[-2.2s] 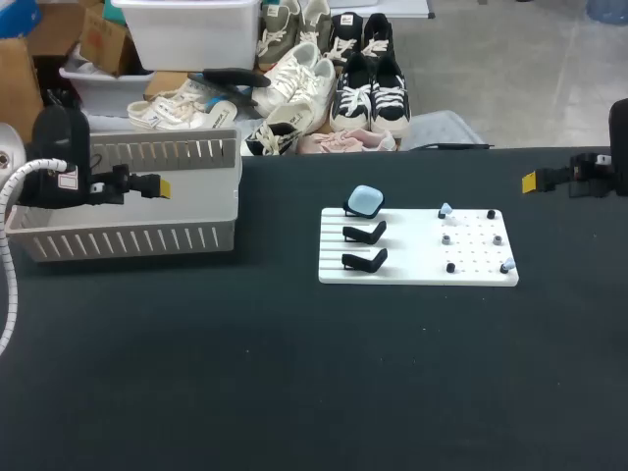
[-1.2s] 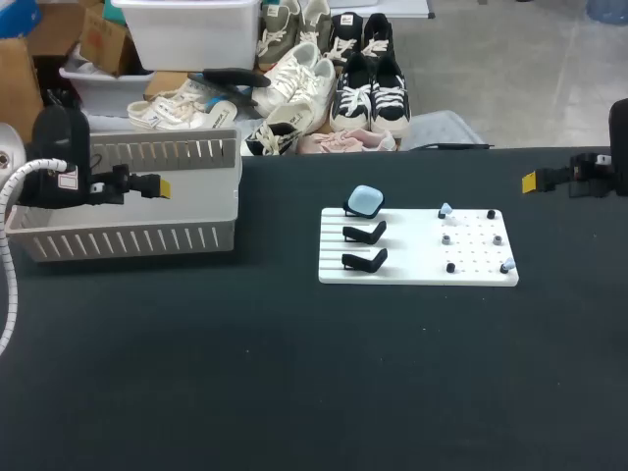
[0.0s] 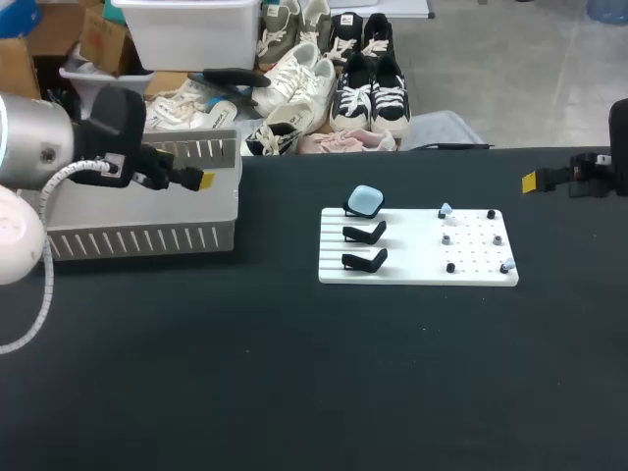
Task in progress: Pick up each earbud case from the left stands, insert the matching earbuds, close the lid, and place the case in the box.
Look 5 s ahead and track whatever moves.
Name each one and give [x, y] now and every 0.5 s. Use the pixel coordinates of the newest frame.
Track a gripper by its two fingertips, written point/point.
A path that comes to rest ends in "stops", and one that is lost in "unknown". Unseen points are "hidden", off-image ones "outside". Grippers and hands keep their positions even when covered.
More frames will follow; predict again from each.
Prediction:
robot's left gripper: [170, 161]/[208, 180] [207, 138]/[227, 177] [232, 142]/[238, 184] [264, 148]/[266, 190] [287, 153]/[287, 195] [303, 160]/[305, 198] [323, 168]/[325, 204] [342, 176]/[344, 210] [352, 182]/[354, 214] [358, 187]/[361, 217] [361, 192]/[364, 216]

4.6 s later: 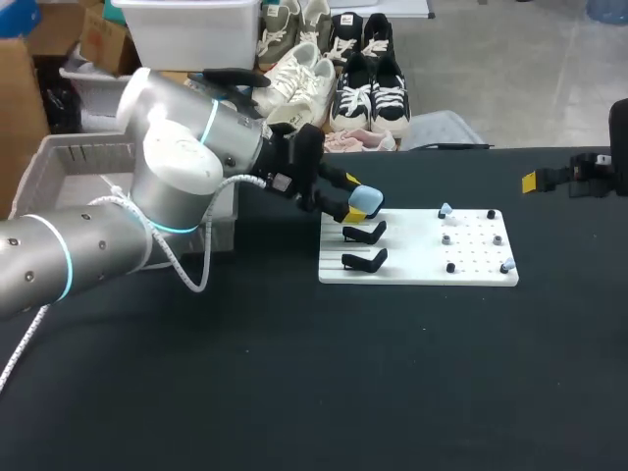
light blue earbud case: [365, 200] [365, 200] [365, 200] [366, 200] [366, 198] [365, 194] [367, 182] [376, 169] [385, 157] [394, 166] [397, 169]
robot's left gripper: [359, 189]/[362, 217] [360, 192]/[364, 215] [361, 193]/[364, 213] [362, 196]/[364, 211] [361, 199]/[363, 210] [361, 199]/[362, 208] [357, 181]/[359, 189] [364, 159]/[367, 167] [378, 161]/[382, 170] [388, 168]/[392, 178] [393, 171]/[397, 181]
robot's right gripper: [526, 186]/[569, 190] [526, 186]/[569, 190] [526, 186]/[569, 190] [526, 186]/[569, 190] [526, 186]/[569, 190] [526, 186]/[569, 190] [526, 186]/[569, 190] [495, 183]/[536, 181] [443, 177]/[481, 170] [420, 174]/[454, 166] [417, 170]/[449, 163]

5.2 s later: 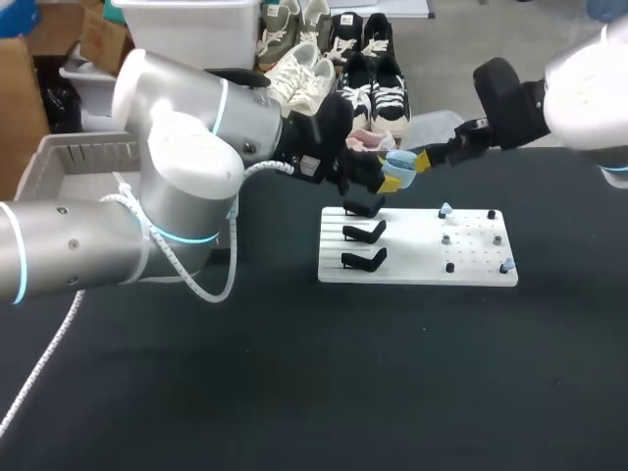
light blue earbud case: [398, 170] [393, 171] [386, 175] [385, 184] [384, 192] [384, 197] stops
robot's left gripper: [393, 173]/[397, 183] [388, 171]/[390, 182] [382, 182]/[383, 194] [379, 198]/[380, 210] [382, 203]/[383, 215] stops
robot's right gripper: [418, 166]/[450, 158] [429, 158]/[464, 148] [461, 191]/[501, 187] [481, 213]/[524, 210] [486, 213]/[531, 208] [488, 220]/[536, 213] [501, 250]/[550, 231] [499, 266]/[550, 244] [495, 273]/[545, 255] [494, 267]/[528, 256] [499, 273]/[524, 265]

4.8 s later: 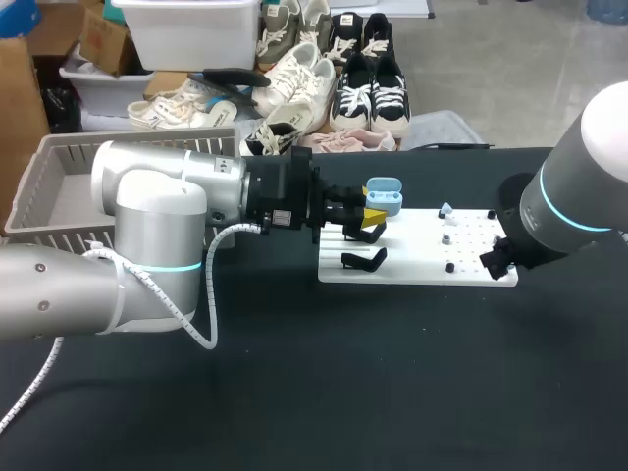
light blue earbud: [508, 265] hidden hidden hidden hidden hidden hidden hidden hidden hidden [482, 229]
robot's right gripper: [498, 272]/[525, 263] [502, 274]/[526, 266] [502, 272]/[523, 266] [504, 272]/[521, 267] [505, 270]/[519, 266] [507, 268]/[516, 265] [503, 263]/[512, 260] [484, 241]/[492, 237] [484, 234]/[492, 230] [484, 234]/[492, 230] [479, 230]/[489, 229]

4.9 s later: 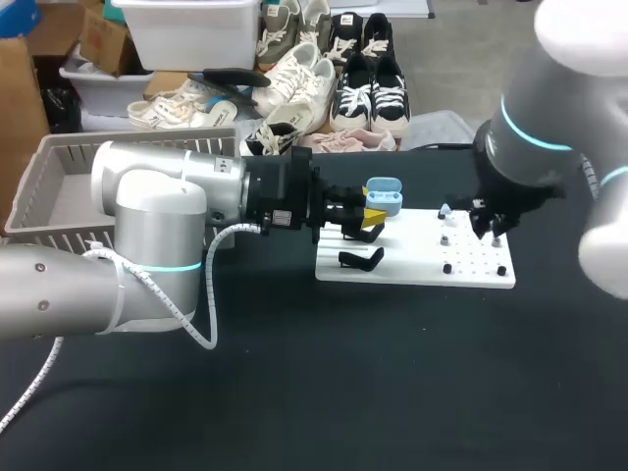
light blue earbud: [489, 235] [456, 209] [425, 188] [399, 185] [388, 187] [387, 192] [388, 194] stops
robot's right gripper: [484, 232]/[493, 231] [454, 214]/[465, 217] [423, 185]/[432, 189] [398, 179]/[406, 183] [388, 182]/[396, 186] [389, 191]/[397, 194] stops

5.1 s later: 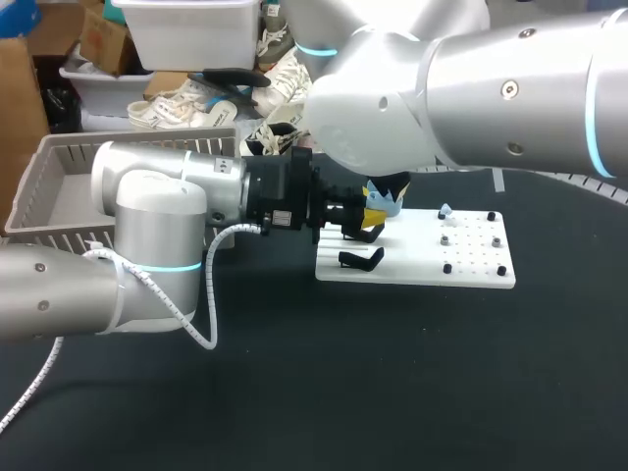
robot's right gripper: [391, 194]/[398, 198] [389, 194]/[398, 199] [385, 193]/[395, 198] [383, 187]/[395, 193] [390, 164]/[411, 170] [429, 180]/[455, 183] [440, 183]/[470, 186] [442, 185]/[470, 190] [439, 194]/[464, 202] [438, 202]/[463, 213] [437, 208]/[460, 219]

